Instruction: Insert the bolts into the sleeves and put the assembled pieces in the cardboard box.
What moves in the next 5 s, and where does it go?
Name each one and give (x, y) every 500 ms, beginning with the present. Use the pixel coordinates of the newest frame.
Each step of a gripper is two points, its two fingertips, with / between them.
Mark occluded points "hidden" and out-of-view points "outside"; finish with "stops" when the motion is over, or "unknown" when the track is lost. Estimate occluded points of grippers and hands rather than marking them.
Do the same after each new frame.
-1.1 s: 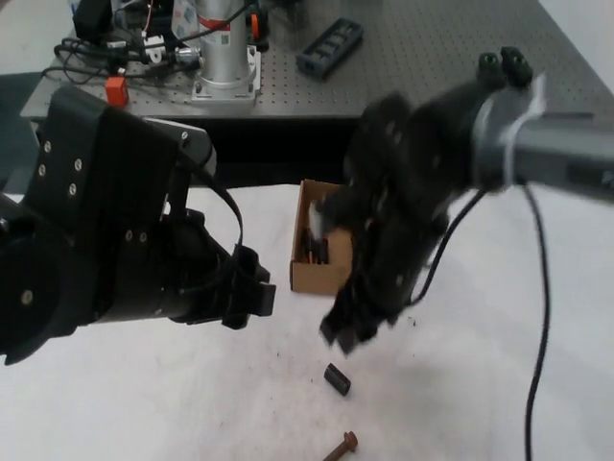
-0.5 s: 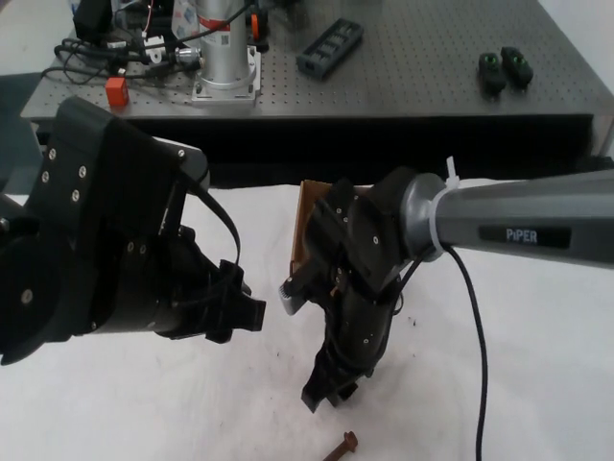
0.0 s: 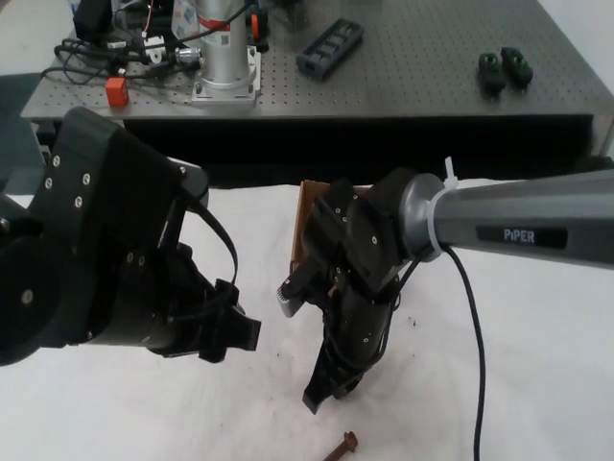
black cylindrical sleeve: (340, 384) (402, 328) (464, 336) (527, 344) (526, 342) (481, 364) (393, 349) (383, 310) (384, 299) (384, 290) (392, 271)
rust-brown bolt: (339, 449) (339, 449) (337, 450) (335, 450) (341, 451) (372, 264) (377, 227) (378, 222) (380, 220) (383, 223) (390, 239)
left gripper: (211, 297)/(235, 307) (234, 317)/(257, 323) (283, 381)/(301, 387) (331, 446)/(345, 451) (337, 447)/(351, 451) (371, 246)/(383, 252) (379, 197)/(384, 209) (379, 190)/(385, 203) (380, 188)/(386, 200) (384, 190)/(390, 203) (388, 206)/(393, 219)
right gripper: (336, 394)/(349, 386) (395, 336)/(411, 330) (458, 346)/(469, 337) (520, 356)/(528, 343) (518, 356)/(527, 342) (471, 380)/(478, 365) (384, 367)/(390, 351) (373, 326)/(379, 311) (373, 314)/(380, 300) (373, 306)/(380, 291) (381, 285)/(389, 270)

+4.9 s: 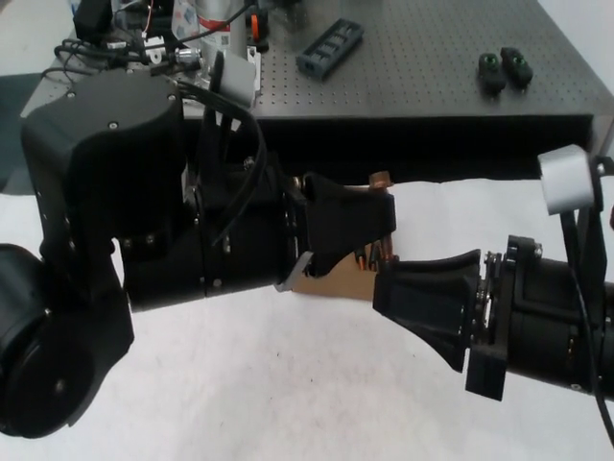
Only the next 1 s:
black cylindrical sleeve: (389, 277) (406, 251) (357, 206)
rust-brown bolt: (386, 233) (406, 262) (358, 210)
left gripper: (387, 203)/(392, 215) (393, 220)/(396, 236) (287, 249)/(302, 258)
right gripper: (377, 292)/(385, 277) (396, 255)/(404, 243) (348, 211)/(363, 202)

